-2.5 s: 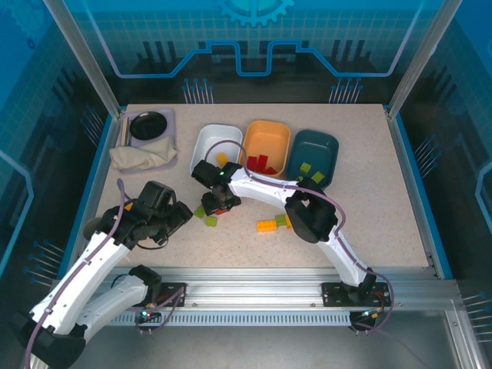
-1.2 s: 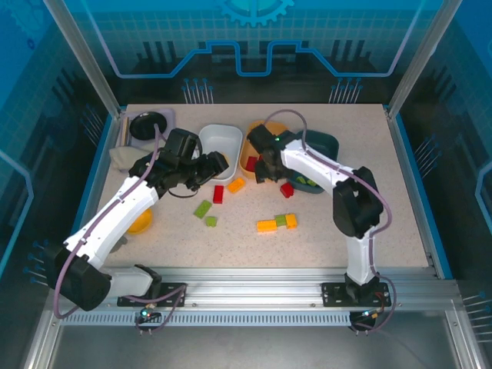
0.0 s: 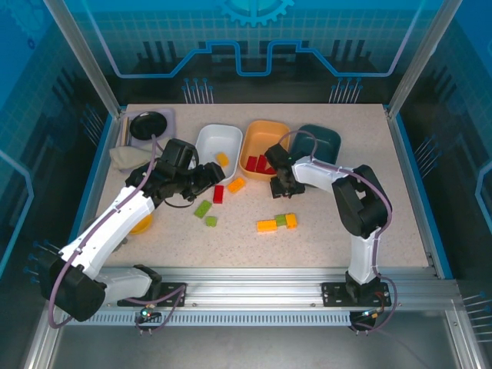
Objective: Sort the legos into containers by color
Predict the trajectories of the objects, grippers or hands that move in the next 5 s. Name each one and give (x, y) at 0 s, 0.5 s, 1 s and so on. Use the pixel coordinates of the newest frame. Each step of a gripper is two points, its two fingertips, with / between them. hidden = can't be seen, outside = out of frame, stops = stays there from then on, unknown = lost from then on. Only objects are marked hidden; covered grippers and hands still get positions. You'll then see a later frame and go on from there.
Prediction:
small red lego brick: (286, 191) hidden (266, 165) (270, 167) stops
long yellow lego brick: (267, 226) (267, 226) (267, 226) (267, 226) (267, 226) (267, 226) (267, 226) (267, 226) (266, 224) (265, 223) (258, 211)
robot's left gripper: (205, 188)/(221, 177) (204, 190)/(220, 179) (214, 176)/(230, 164) (216, 172)/(232, 160) (201, 192)/(218, 182) (215, 218)/(232, 209) (246, 218)/(266, 211) (268, 237)/(281, 213) (262, 230)/(269, 213) (262, 228)/(268, 215) (257, 220)/(260, 213)
robot's right gripper: (279, 193)/(293, 190) (280, 192)/(287, 190) (262, 162)/(271, 162) (265, 164)/(279, 165) (257, 154)/(274, 153) (280, 219)/(297, 214) (288, 214)/(306, 211) (304, 217)/(324, 215) (305, 217)/(325, 216) (302, 217)/(321, 214) (298, 213)/(317, 211)

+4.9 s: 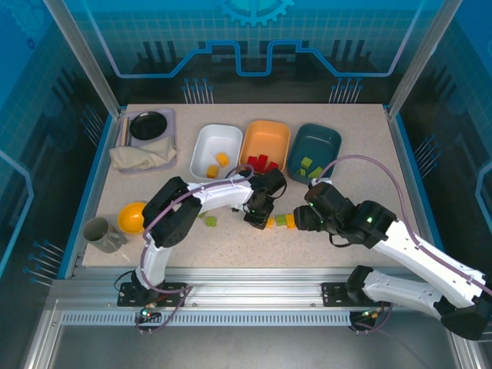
long yellow lego brick: (264, 221) (236, 176) (223, 161) (224, 169) (224, 169) (224, 169) hidden hidden hidden hidden hidden
small green lego brick: (211, 221) (211, 221) (211, 221) (211, 221) (211, 221) (212, 221) (246, 197) (288, 167) (312, 149) (309, 151) (308, 151)
robot's left gripper: (261, 225)/(264, 218) (224, 166)/(231, 160) (221, 163)/(229, 162) (215, 163)/(232, 161) (161, 188)/(181, 177) (140, 229)/(161, 212) (142, 233)/(162, 216) (189, 208)/(206, 194) (230, 184)/(249, 173) (228, 181)/(248, 171) (229, 193)/(248, 183)
robot's right gripper: (300, 214)/(319, 212) (273, 195)/(291, 193) (252, 171)/(269, 173) (240, 189)/(258, 188) (200, 217)/(219, 210) (205, 225)/(217, 211) (212, 223)/(215, 218) (268, 163)/(274, 162) (305, 143)/(310, 145) (299, 143)/(313, 147) (291, 165)/(307, 166)

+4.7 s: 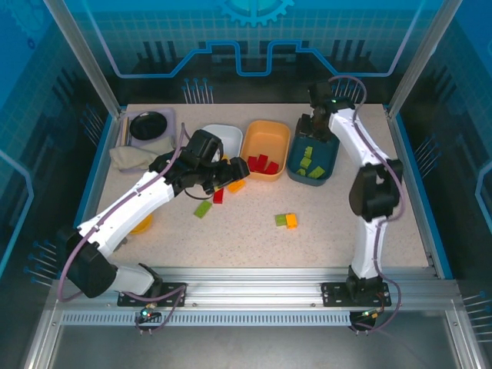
small yellow lego brick: (291, 221) (291, 221) (291, 221) (291, 221) (290, 220) (289, 220) hidden (211, 159) stops
robot's left gripper: (225, 184)/(246, 174) (244, 207)/(264, 197) (280, 234)/(302, 224) (283, 228)/(298, 222) (285, 226)/(293, 224) (272, 195)/(280, 192) (205, 154)/(213, 151) (203, 160)/(215, 157) (186, 148)/(206, 140) (141, 221)/(162, 205) (131, 240)/(153, 224)
robot's right gripper: (300, 135)/(314, 138) (294, 202)/(313, 202) (318, 217)/(339, 219) (320, 218)/(342, 220) (320, 217)/(342, 219) (300, 209)/(319, 208) (247, 190)/(264, 189) (241, 182)/(258, 184) (218, 191)/(236, 191) (191, 206)/(213, 207) (196, 207)/(215, 208)

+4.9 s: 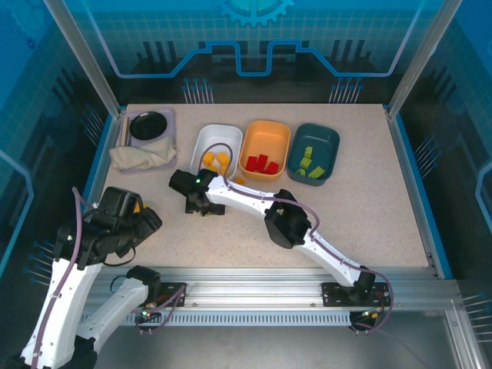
long green lego brick: (203, 209) (208, 208) (219, 213) (253, 195) (294, 171) (318, 157) hidden hidden hidden hidden hidden
robot's left gripper: (132, 239)/(153, 222) (131, 243)/(152, 226) (160, 246)/(178, 231) (210, 220)/(228, 209) (249, 181)/(267, 171) (242, 187)/(261, 180) (224, 192)/(245, 190) (225, 181)/(246, 182) (233, 189)/(247, 191) (232, 189)/(244, 191) (227, 193)/(234, 193)
robot's right gripper: (196, 209)/(217, 210) (206, 208)/(214, 209) (216, 217)/(223, 216) (273, 174)/(280, 175) (311, 156)/(317, 157) (309, 151)/(325, 155) (279, 161)/(301, 162) (274, 185)/(295, 187) (274, 185)/(295, 187) (275, 184)/(295, 187) (271, 184)/(291, 185)

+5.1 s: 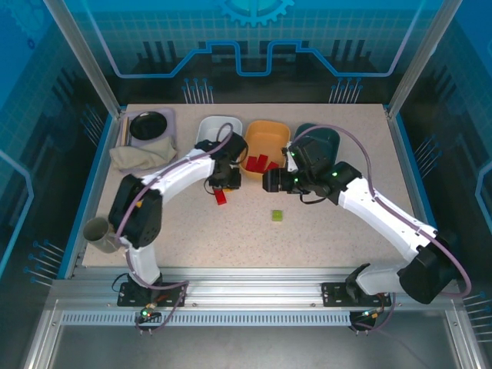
long yellow lego brick: (228, 184) (216, 135) (220, 136) stops
long red lego brick: (220, 195) (220, 195) (220, 195) (220, 195) (220, 196) (220, 196) hidden hidden (264, 148) stops
robot's left gripper: (225, 187)/(231, 187) (214, 138)/(220, 136) (216, 142)/(226, 137) (201, 140)/(217, 128) (169, 217)/(184, 199) (166, 230)/(181, 213) (193, 203)/(208, 187) (225, 172)/(241, 160) (226, 178)/(243, 166) (208, 218)/(227, 208) (205, 225)/(223, 215)
robot's right gripper: (266, 182)/(285, 183) (238, 167)/(254, 168) (237, 155)/(253, 158) (217, 192)/(235, 186) (211, 204)/(228, 196) (218, 197)/(224, 193) (249, 157)/(257, 156) (260, 142)/(269, 143) (262, 139)/(280, 141) (275, 213)/(297, 211) (272, 217)/(286, 216)

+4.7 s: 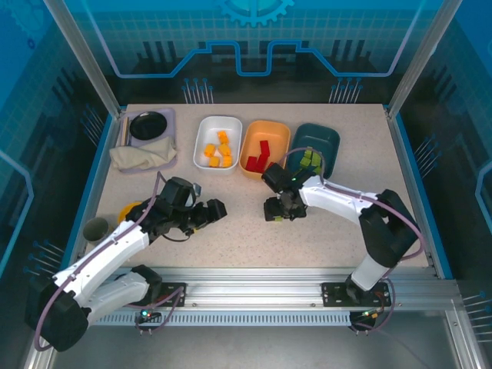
small green lego brick: (277, 215) (278, 216) hidden (300, 146) (297, 154) hidden (297, 154) (297, 154) (297, 150) stops
robot's left gripper: (206, 224)/(225, 214) (205, 225)/(223, 214) (211, 212)/(229, 202) (238, 169)/(257, 158) (241, 165)/(259, 155) (216, 173)/(240, 161) (186, 190)/(214, 181) (143, 203)/(172, 197) (151, 185)/(177, 180) (152, 176)/(177, 171) (149, 172)/(174, 167)
robot's right gripper: (272, 216)/(292, 214) (273, 217)/(283, 216) (284, 194)/(292, 195) (298, 145)/(305, 147) (294, 148)/(308, 153) (294, 153)/(319, 158) (305, 176)/(333, 177) (326, 192)/(354, 192) (321, 176)/(347, 174) (319, 175)/(344, 171) (319, 173)/(344, 170)

